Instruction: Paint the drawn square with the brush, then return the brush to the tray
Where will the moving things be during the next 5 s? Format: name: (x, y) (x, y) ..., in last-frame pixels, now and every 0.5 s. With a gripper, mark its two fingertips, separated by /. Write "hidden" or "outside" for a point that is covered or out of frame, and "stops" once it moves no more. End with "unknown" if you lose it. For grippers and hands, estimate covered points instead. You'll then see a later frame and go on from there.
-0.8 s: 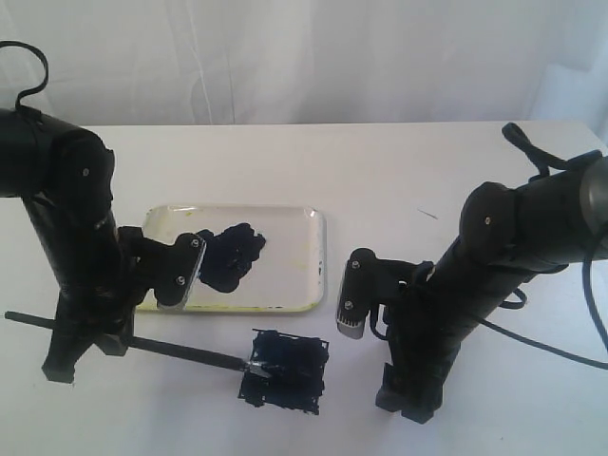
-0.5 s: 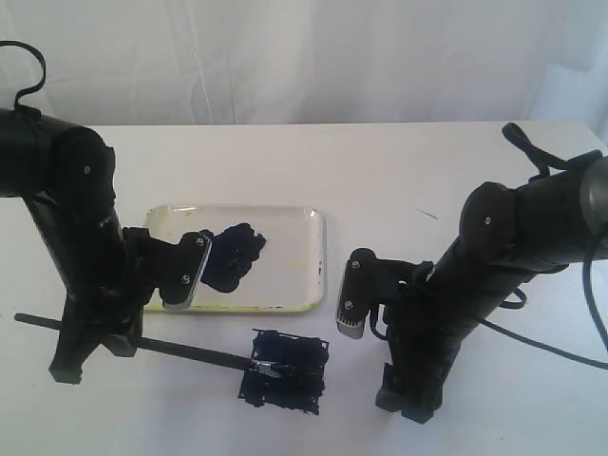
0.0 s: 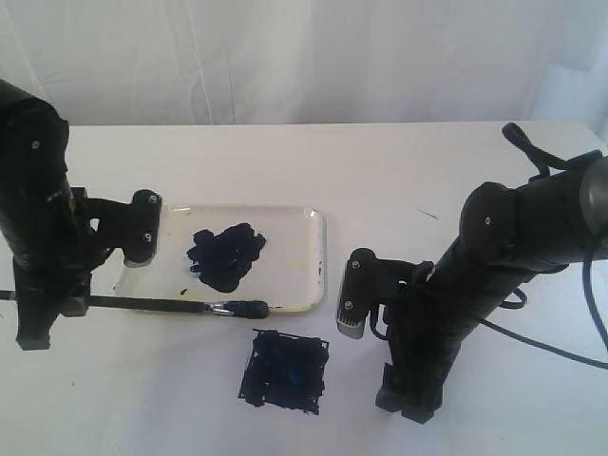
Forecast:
black paintbrush: (125, 303) (112, 266) (106, 257) (110, 281) (110, 289) stops
robot's left gripper: (78, 296)/(76, 313) (42, 272)/(48, 286) (70, 281)/(75, 294) (77, 296)/(81, 309) (74, 284)/(83, 316) (62, 237)/(84, 276) (35, 247)/(39, 248) outside outside outside outside
robot's right gripper: (399, 371)/(415, 314) (397, 367)/(415, 311) (397, 364)/(415, 308) (397, 364)/(415, 308) (397, 364)/(415, 307) (386, 319)/(416, 268) (438, 237)/(443, 236) (557, 245)/(557, 245) outside outside outside

